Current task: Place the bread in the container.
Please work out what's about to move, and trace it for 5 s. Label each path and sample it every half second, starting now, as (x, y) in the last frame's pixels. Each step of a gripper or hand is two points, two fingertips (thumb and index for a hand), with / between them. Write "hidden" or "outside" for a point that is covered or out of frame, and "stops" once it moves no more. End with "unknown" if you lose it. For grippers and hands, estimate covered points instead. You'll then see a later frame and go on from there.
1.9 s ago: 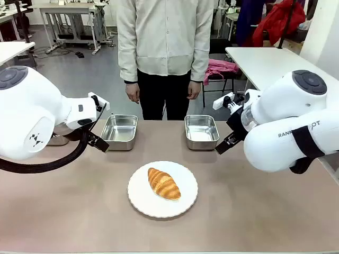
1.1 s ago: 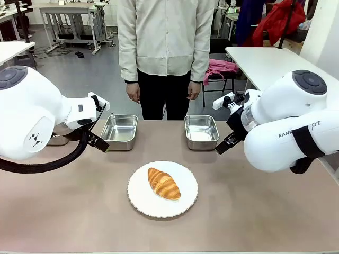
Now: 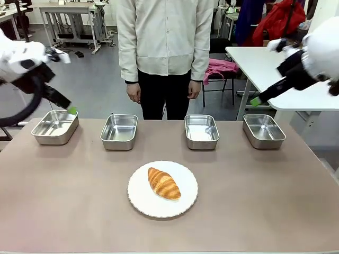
robot's left gripper: (79, 116)/(66, 108) (47, 110)/(41, 104) (48, 111)/(43, 104) (19, 90)/(16, 85) outside (1, 73)/outside (3, 74)/(1, 73) stops
robot's right gripper: (265, 99)/(250, 106) (281, 93)/(271, 98) (280, 92)/(269, 98) (300, 78)/(291, 83) (315, 69)/(309, 72) (315, 66)/(309, 69) stops

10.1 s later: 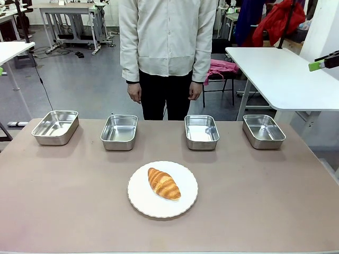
hand on the left: (140, 99)/(140, 104) (140, 99)/(140, 104) (139, 99)/(139, 104) (138, 101)/(137, 106) (135, 105)/(131, 111) (132, 108)/(125, 112) (132, 109)/(125, 113) (132, 111)/(125, 115) (131, 111)/(125, 115) (129, 109)/(125, 115) (128, 108)/(125, 115)
hand on the right: (190, 96)/(189, 98) (190, 96)/(188, 98) (189, 96)/(188, 98) (190, 95)/(188, 98) (192, 95)/(190, 98) (200, 94)/(197, 97) (207, 95)/(204, 98) (214, 95)/(211, 98) (211, 96)/(209, 98) (197, 94)/(195, 97) (191, 93)/(190, 96)
robot's left gripper: (4, 75)/(2, 74) (4, 75)/(2, 74) (4, 75)/(2, 74) (4, 75)/(2, 74) (4, 75)/(2, 74) (4, 75)/(2, 74) (4, 75)/(2, 74) (4, 75)/(2, 74) (5, 75)/(2, 74) (41, 86)/(24, 84) (103, 110)/(76, 113)

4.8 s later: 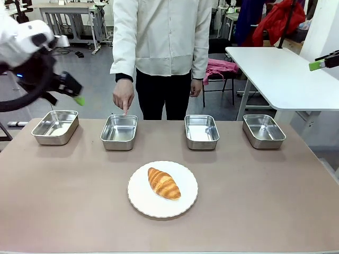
robot's left gripper: (79, 103)/(56, 103) (125, 124)/(98, 131) (129, 128)/(101, 135) (137, 137)/(109, 143) (160, 153)/(132, 165) (171, 161)/(145, 174) (166, 170)/(142, 183) (168, 178)/(145, 191) (172, 177)/(149, 190) (173, 178)/(152, 191) (171, 181)/(161, 187)

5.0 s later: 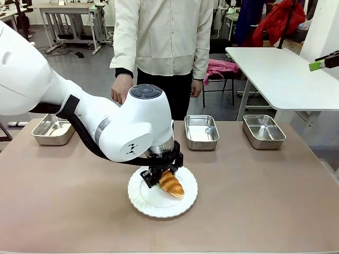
croissant: (171, 182) (170, 182) (167, 171) (154, 149) (122, 119) (117, 118) (117, 124) (120, 124) (125, 131) stops
robot's left gripper: (171, 181)/(161, 187) (169, 182)/(163, 186) (169, 180)/(164, 184) (161, 153)/(154, 155) (124, 120)/(117, 120) (122, 122)/(116, 122) (120, 126)/(111, 126) (129, 127)/(115, 127) (133, 120)/(112, 119) (133, 119)/(112, 118) (131, 115)/(109, 114)

